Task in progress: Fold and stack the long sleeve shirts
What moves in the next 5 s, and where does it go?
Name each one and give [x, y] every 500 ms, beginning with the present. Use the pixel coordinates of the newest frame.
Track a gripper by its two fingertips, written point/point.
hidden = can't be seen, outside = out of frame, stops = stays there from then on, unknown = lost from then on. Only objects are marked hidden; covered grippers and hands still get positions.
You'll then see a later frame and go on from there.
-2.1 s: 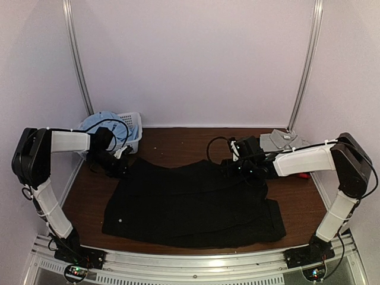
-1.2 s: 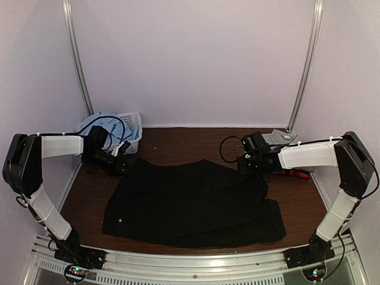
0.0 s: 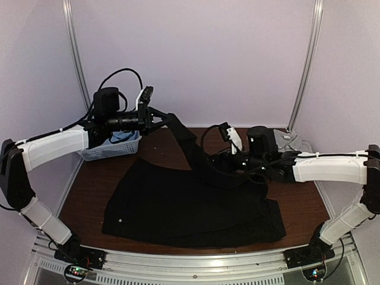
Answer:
black long sleeve shirt: [192, 202] [192, 201] [192, 200] [193, 201] [192, 207] [193, 207] [192, 208] [192, 209] [192, 209] [191, 208] [193, 211]
left gripper: [171, 118]/[171, 120] [175, 102]/[175, 104] [174, 107]/[174, 110] [168, 131]/[166, 134] [154, 149]/[148, 154] [152, 162]/[142, 165] [150, 164]/[142, 165] [149, 168]/[144, 170] [148, 169]/[145, 170] [147, 160]/[144, 161] [142, 182]/[139, 183]
right gripper: [208, 159]/[212, 170] [199, 171]/[203, 180] [211, 163]/[213, 167] [223, 158]/[224, 161] [240, 169]/[241, 171] [246, 173]/[247, 176] [247, 179]/[248, 182] [251, 180]/[252, 183] [255, 180]/[257, 183] [256, 179]/[257, 182] [258, 178]/[259, 181]

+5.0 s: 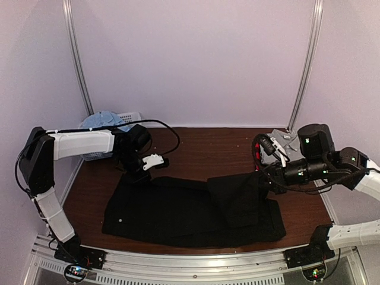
left gripper: [141, 183]/[138, 185] [133, 185]/[131, 186] [140, 191]/[135, 192] [161, 185]/[150, 189] [181, 195]/[170, 199] [201, 211]/[191, 215] [221, 227]/[213, 230] [226, 224]/[220, 226] [226, 214]/[222, 216] [222, 200]/[220, 202] [213, 178]/[211, 180]
right gripper: [258, 178]/[259, 181] [266, 176]/[266, 186] [264, 179]/[263, 191] [248, 175]/[247, 187] [244, 174]/[243, 184] [244, 172]/[244, 181] [244, 171]/[246, 178] [244, 171]/[245, 178] [243, 173]/[245, 180] [243, 174]/[245, 182] [245, 174]/[248, 183]

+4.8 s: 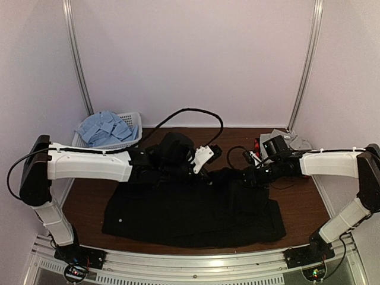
left gripper: [211, 182]/[210, 184] [216, 169]/[214, 172] [210, 204]/[207, 206] [215, 223]/[212, 226] [201, 189]/[199, 191] [173, 175]/[171, 178] [155, 175]/[153, 178] [144, 182]/[143, 184] [140, 187]/[138, 189] [138, 189]/[132, 192] [142, 170]/[131, 176]
right gripper: [242, 175]/[245, 183] [252, 172]/[253, 182] [255, 161]/[257, 169] [255, 163]/[257, 172] [254, 166]/[256, 173] [254, 172]/[258, 177] [252, 180]/[261, 185] [248, 186]/[261, 192] [246, 190]/[258, 196] [248, 191]/[259, 198] [241, 191]/[251, 199]

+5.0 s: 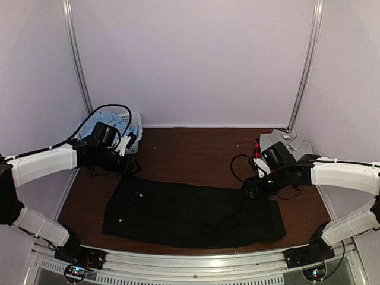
black long sleeve shirt: [192, 214] [192, 214] [184, 206] [176, 197] [182, 198] [191, 202] [200, 206] [200, 207] [200, 207] [201, 205] [202, 203]
left gripper: [141, 169]/[131, 175] [152, 188]/[142, 195] [150, 196]/[142, 203] [149, 203]/[142, 211] [158, 212]/[152, 220] [171, 220]/[164, 230] [184, 229]/[176, 239] [184, 198]/[177, 209] [181, 186]/[175, 199] [181, 188]/[174, 201] [181, 195]/[175, 207]
right gripper: [241, 190]/[251, 198] [242, 201]/[249, 207] [222, 180]/[228, 187] [201, 159]/[206, 166] [204, 157]/[209, 165] [213, 161]/[218, 169] [222, 164]/[228, 173] [214, 167]/[219, 176] [211, 165]/[215, 174] [211, 159]/[216, 167] [212, 151]/[217, 159]

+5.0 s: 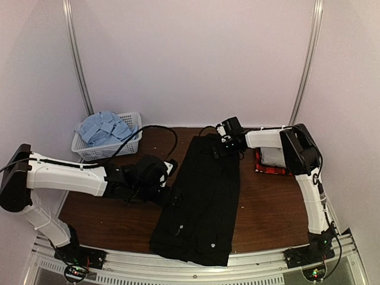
black long sleeve shirt: [202, 202] [202, 197] stops
left gripper: [181, 196]/[175, 207] [183, 197]/[176, 208] [181, 208]/[174, 217] [169, 209]/[162, 221] [168, 189]/[161, 205] [168, 188]/[161, 205] [166, 198]/[159, 214] [165, 209]/[157, 225] [164, 224]/[155, 237] [163, 239]/[153, 248] [163, 250]/[153, 256]
right gripper: [212, 151]/[217, 159] [205, 145]/[210, 153] [210, 131]/[214, 139] [217, 155]/[225, 165] [217, 231]/[230, 240] [218, 245]/[231, 253] [220, 245]/[233, 253] [222, 245]/[236, 253] [224, 244]/[237, 252] [226, 243]/[238, 252] [227, 242]/[240, 251]

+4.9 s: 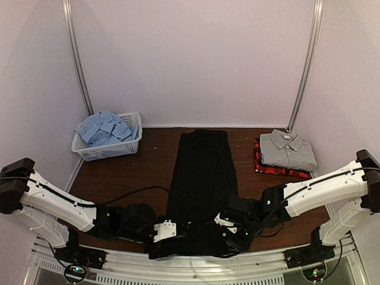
black long sleeve shirt: [201, 195] [202, 195] [203, 193] [204, 189] [205, 188] [205, 189] [205, 192] [205, 200] [206, 196] [207, 190] [207, 189]
left gripper: [162, 251]/[152, 257] [165, 249]/[156, 254] [167, 241]/[161, 244] [171, 226]/[167, 228] [175, 220]/[172, 223] [174, 222]/[171, 224] [171, 229]/[168, 232] [166, 234]/[163, 237] [171, 207]/[169, 210] [179, 189]/[177, 192] [187, 182]/[184, 185]
right gripper: [227, 242]/[239, 251] [229, 241]/[242, 250] [229, 240]/[242, 250] [224, 243]/[237, 252] [220, 249]/[233, 258] [220, 251]/[233, 262] [225, 255]/[239, 265] [231, 261]/[239, 268] [238, 229]/[242, 233] [239, 207]/[243, 210] [238, 196]/[243, 199]

